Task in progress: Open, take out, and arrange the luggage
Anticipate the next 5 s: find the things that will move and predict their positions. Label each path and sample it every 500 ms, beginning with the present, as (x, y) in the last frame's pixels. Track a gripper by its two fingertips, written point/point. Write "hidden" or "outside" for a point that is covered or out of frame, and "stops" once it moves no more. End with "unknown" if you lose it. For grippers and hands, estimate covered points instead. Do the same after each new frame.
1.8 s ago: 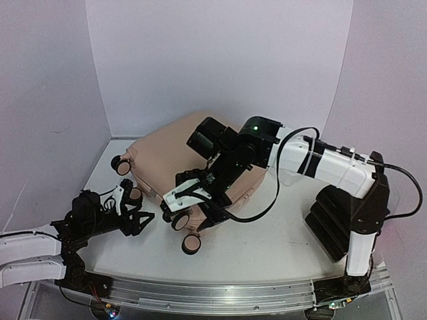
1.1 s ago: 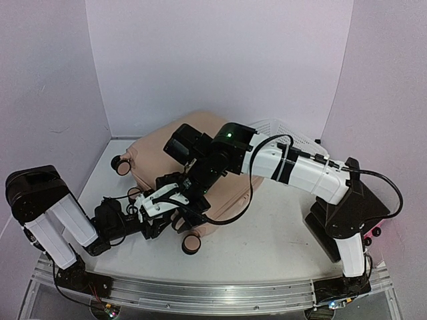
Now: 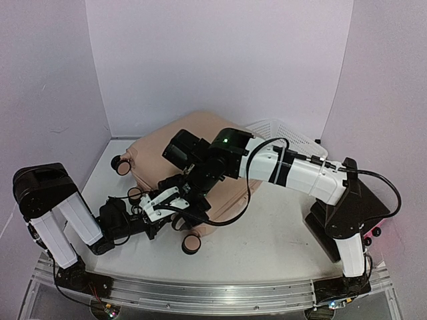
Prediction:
pink suitcase: (195, 172) (195, 172) (194, 172) (193, 172) (193, 172) (195, 170) (197, 167) (198, 168) (198, 174) (203, 178) (206, 179)
robot's left gripper: (172, 211)/(173, 214) (170, 210)/(170, 210) (155, 201)/(155, 201) (141, 192)/(141, 192) (128, 185)/(129, 185) (125, 174)/(125, 174) (131, 163)/(131, 163) (127, 172)/(127, 172) (112, 167)/(112, 167) (116, 179)/(123, 175) (137, 182)/(140, 178)
robot's right gripper: (181, 230)/(163, 203) (181, 229)/(167, 212) (179, 223)/(168, 210) (176, 223)/(165, 210) (178, 225)/(167, 212) (181, 222)/(170, 209) (182, 213)/(171, 201) (196, 220)/(183, 209) (216, 229)/(201, 219) (222, 229)/(206, 219) (227, 225)/(211, 214)

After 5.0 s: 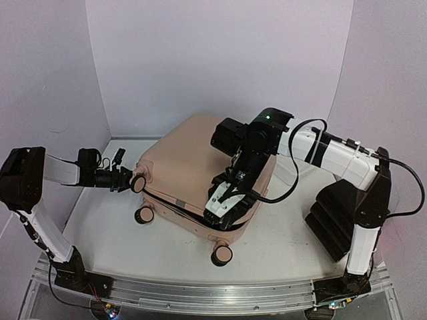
pink suitcase: (206, 179) (211, 181) (212, 181) (213, 181) (214, 180) (216, 177) (220, 175) (220, 175) (220, 175) (220, 174) (221, 166)
robot's left gripper: (138, 182)/(141, 178) (144, 184)/(145, 182) (148, 196)/(150, 194) (148, 193)/(149, 193) (144, 190)/(145, 190) (150, 175)/(150, 175) (127, 171)/(140, 166) (161, 175)/(174, 182) (201, 213)/(218, 231) (201, 210)/(213, 220) (196, 151)/(210, 161)
robot's right gripper: (228, 225)/(212, 214) (236, 226)/(219, 215) (237, 225)/(221, 214) (236, 224)/(220, 213) (235, 224)/(219, 212) (230, 222)/(215, 209) (212, 219)/(201, 205) (215, 198)/(226, 173) (270, 176)/(293, 159) (280, 184)/(305, 169) (297, 169)/(322, 176)

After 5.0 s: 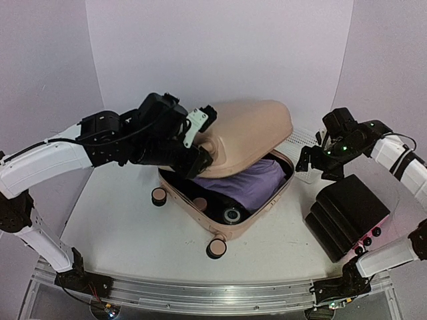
pink suitcase: (222, 167) (216, 153) (190, 151) (154, 156) (131, 153) (118, 151) (113, 149) stops
small gold square case: hidden (218, 168) (209, 169) (183, 168) (153, 167) (139, 166) (138, 165) (137, 165) (137, 165) (137, 165) hidden
robot's left gripper: (196, 151)/(210, 161) (167, 104)/(181, 114) (113, 97)/(128, 105) (49, 116)/(64, 122) (39, 108)/(53, 115) (27, 116)/(40, 123) (13, 104)/(44, 105) (62, 88)/(79, 82) (111, 113)/(117, 102) (164, 160)/(182, 158) (165, 173)/(184, 173)
robot's right gripper: (296, 169)/(321, 176) (267, 185)/(291, 196) (252, 198)/(270, 203) (235, 188)/(240, 189) (194, 187)/(199, 188) (190, 185)/(195, 186) (187, 184)/(193, 187) (178, 195)/(199, 196) (271, 185)/(298, 174) (322, 183)/(349, 177) (359, 186)/(382, 199)

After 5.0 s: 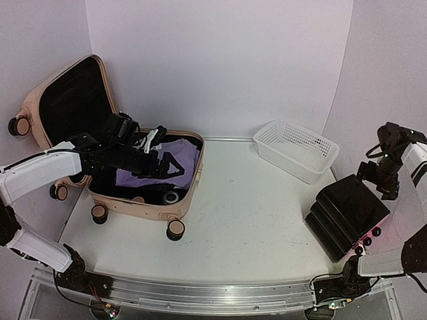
black and pink drawer organizer: (346, 217) (345, 217) (344, 217) (318, 219) (285, 222) (275, 220) (267, 218) (268, 218) (260, 212) (259, 202) (259, 201)
robot's left gripper: (164, 173)/(183, 172) (172, 181)/(190, 181) (177, 189)/(195, 191) (203, 208)/(222, 211) (237, 223)/(254, 225) (241, 203)/(261, 200) (247, 156)/(264, 153) (230, 195)/(249, 198) (238, 188)/(254, 189) (253, 166)/(268, 165) (212, 137)/(231, 142)
robot's right gripper: (357, 186)/(382, 197) (362, 180)/(381, 199) (358, 180)/(377, 197) (321, 175)/(339, 193) (277, 176)/(298, 193) (287, 195)/(309, 208) (277, 195)/(296, 211) (284, 210)/(305, 217) (275, 216)/(289, 230) (255, 203)/(277, 217) (300, 207)/(327, 198)

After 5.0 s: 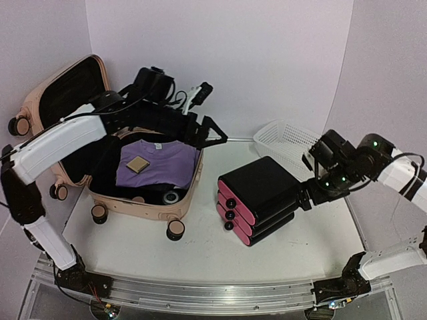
black and pink drawer organizer: (259, 201) (259, 201) (271, 197) (276, 195) (276, 195) (274, 195) stops
robot's left gripper: (208, 136)/(227, 142) (213, 203)/(230, 213) (244, 194)/(258, 202) (246, 192)/(257, 200) (248, 196)/(254, 201) (234, 204)/(240, 208) (211, 194)/(227, 208) (126, 153)/(148, 159) (132, 150)/(150, 160) (134, 162)/(149, 170) (132, 156)/(145, 163)
robot's right gripper: (298, 203)/(325, 194) (261, 181)/(286, 177) (272, 179)/(297, 178) (280, 183)/(305, 180) (278, 184)/(303, 181) (278, 184)/(304, 181) (278, 183)/(303, 180) (277, 182)/(302, 180) (274, 181)/(299, 179) stops

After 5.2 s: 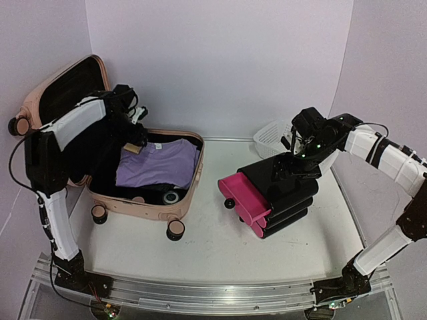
small gold square case: (135, 146) (161, 142) (184, 139) (190, 144) (196, 153) (211, 165) (234, 177) (245, 187) (245, 190) (245, 191) hidden
robot's left gripper: (132, 142)/(146, 146) (164, 126)/(177, 117) (180, 140)/(192, 129) (186, 148)/(197, 136) (187, 152)/(199, 141) (164, 150)/(181, 139) (158, 154)/(178, 147) (155, 158)/(175, 151) (159, 165)/(176, 160) (211, 208)/(219, 208) (242, 195)/(250, 195)
robot's right gripper: (272, 180)/(297, 179) (218, 173)/(242, 171) (194, 159)/(208, 159) (193, 156)/(200, 156) (196, 159)/(199, 159) (233, 170)/(236, 169) (255, 192)/(258, 190) (250, 189)/(254, 186) (248, 193)/(264, 177) (285, 182)/(304, 179) (272, 184)/(290, 184)

